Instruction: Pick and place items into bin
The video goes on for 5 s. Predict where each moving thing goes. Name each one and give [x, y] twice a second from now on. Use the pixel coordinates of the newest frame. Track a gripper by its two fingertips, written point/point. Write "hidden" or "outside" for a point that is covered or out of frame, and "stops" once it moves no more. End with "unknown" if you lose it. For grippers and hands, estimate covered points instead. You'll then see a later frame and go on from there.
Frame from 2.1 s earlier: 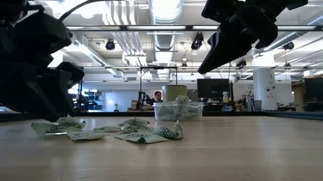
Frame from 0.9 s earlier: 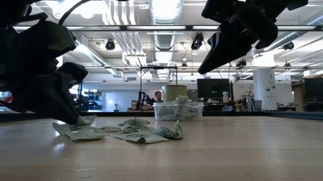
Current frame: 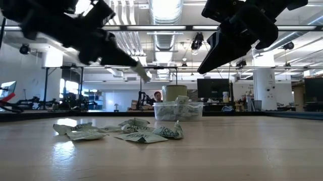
pale green desiccant packet: [141, 71] [159, 91] [167, 99] stops
pale green desiccant packet: [169, 131] [169, 131] [169, 131] [169, 131] [169, 131] [169, 131] [169, 131] [168, 132] [172, 119] [178, 102] [173, 97]
robot's left gripper: [136, 65]/[136, 65] [160, 72]/[160, 72] [172, 87]/[172, 87] [149, 75]/[149, 75] [100, 74]/[100, 74] [94, 76]/[94, 76] [93, 78]/[93, 78] [93, 79]/[93, 79] [91, 82]/[91, 82] stops
robot's right gripper: [201, 72]/[200, 72] [201, 73]/[201, 73] [202, 74]/[201, 74] [205, 77]/[204, 77] [207, 59]/[204, 61] [181, 81]/[177, 83] [184, 97]/[174, 102] [183, 131]/[174, 132] [180, 127]/[179, 127] [187, 96]/[187, 96] [184, 55]/[184, 55]

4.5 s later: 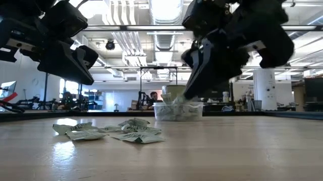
pale green desiccant packet: [167, 100] [167, 100] [167, 100] [167, 102] [167, 105] stops
pale green desiccant packet: [178, 102] [173, 97] [168, 93] [168, 94] [173, 99] [176, 103] stops
robot's left gripper: [91, 82]/[91, 82] [91, 81]/[91, 81] [91, 82]/[91, 82] [91, 82]/[91, 82] [91, 83]/[91, 83] [90, 84]/[90, 84] [90, 84]/[90, 84] [85, 84]/[85, 84] [71, 110]/[71, 110] [76, 115]/[65, 112] [74, 127]/[61, 125]
robot's right gripper: [187, 96]/[187, 96] [184, 55]/[184, 55] [166, 75]/[166, 75] [161, 90]/[161, 90] [174, 100]/[174, 100] [181, 101]/[181, 101] [179, 93]/[180, 93] [180, 57]/[180, 58] [200, 43]/[196, 45] [210, 41]/[207, 43] [212, 46]/[209, 48]

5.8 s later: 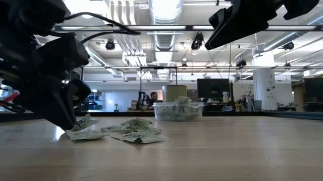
pale green desiccant packet: [81, 124] [137, 86] [155, 76] [162, 86] [167, 98] [168, 105] [168, 105] [168, 105] hidden hidden hidden
robot's left gripper: [72, 129]/[71, 129] [138, 86]/[138, 86] [153, 79]/[153, 79] [165, 92]/[166, 92] [163, 99]/[164, 100] [159, 80]/[162, 81] [126, 77]/[123, 77] [103, 73]/[96, 71] stops
robot's right gripper: [211, 47]/[208, 48] [210, 46]/[208, 47] [210, 46]/[208, 47] [210, 47]/[208, 48] [214, 53]/[211, 54] [212, 52]/[210, 52] [197, 42]/[195, 43] [163, 82]/[162, 81] [138, 111]/[139, 107] [137, 125]/[139, 121] [139, 125]/[140, 122]

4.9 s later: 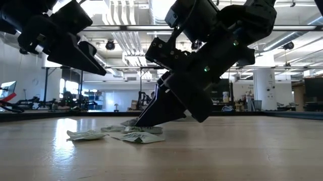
pale green desiccant packet: [136, 123] [135, 106] [168, 59] [180, 77] [179, 96] [179, 100] stops
robot's left gripper: [104, 73]/[98, 71] [104, 74]/[97, 73] [104, 74]/[98, 72] [104, 73]/[98, 72] [105, 73]/[99, 71] [105, 73]/[99, 72] [104, 75]/[97, 74] [108, 87]/[100, 86] [112, 116]/[102, 119] [120, 118]/[110, 121] [119, 127]/[109, 131]
robot's right gripper: [139, 125]/[140, 122] [140, 106]/[140, 106] [170, 61]/[171, 60] [183, 78]/[184, 77] [179, 94]/[180, 94] [179, 99]/[181, 97] [174, 76]/[176, 74] [183, 57]/[180, 60] [209, 39]/[201, 45] [214, 37]/[206, 42] [214, 39]/[208, 44]

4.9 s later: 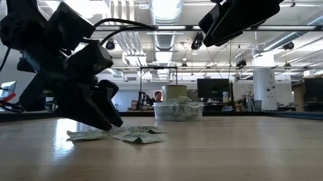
pale green desiccant packet: [114, 129] [115, 128] [115, 125] [146, 97] [167, 85] [169, 95] [170, 100] stops
robot's left gripper: [119, 127]/[109, 131] [116, 128]/[110, 131] [114, 126]/[113, 127] [146, 96]/[146, 97] [164, 82]/[164, 82] [171, 93]/[171, 93] [166, 100]/[167, 101] [167, 92]/[170, 95] [145, 78]/[144, 79] [105, 71]/[98, 66] [97, 70]/[87, 65]
robot's right gripper: [214, 38]/[207, 43] [215, 42]/[209, 46] [215, 44]/[211, 47] [219, 48]/[214, 51] [219, 48]/[214, 51] [223, 56]/[218, 59] [224, 57]/[218, 59] [223, 56]/[218, 58] [197, 63]/[194, 64] [165, 63]/[162, 64] [157, 90]/[154, 88]

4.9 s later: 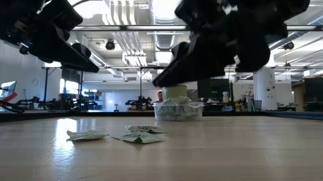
pale green desiccant packet: [146, 130] [145, 131] [146, 131] [146, 115] [162, 85] [179, 79] [183, 84] [184, 91] [185, 97] [186, 99] [186, 100]
robot's left gripper: [97, 68]/[88, 63] [96, 72]/[86, 67] [96, 73]/[86, 68] [96, 73]/[86, 68] [96, 72]/[86, 67] [96, 72]/[87, 67] [96, 72]/[87, 67] [96, 72]/[87, 67] [96, 72]/[87, 67] [94, 72]/[83, 67] [95, 91]/[76, 87]
robot's right gripper: [160, 79]/[156, 79] [146, 127]/[142, 123] [147, 129]/[144, 126] [147, 115]/[147, 115] [160, 82]/[160, 82] [174, 72]/[174, 72] [180, 95]/[180, 95] [183, 102]/[183, 102] [181, 97]/[183, 96] [179, 76]/[181, 75] [187, 62]/[184, 63]

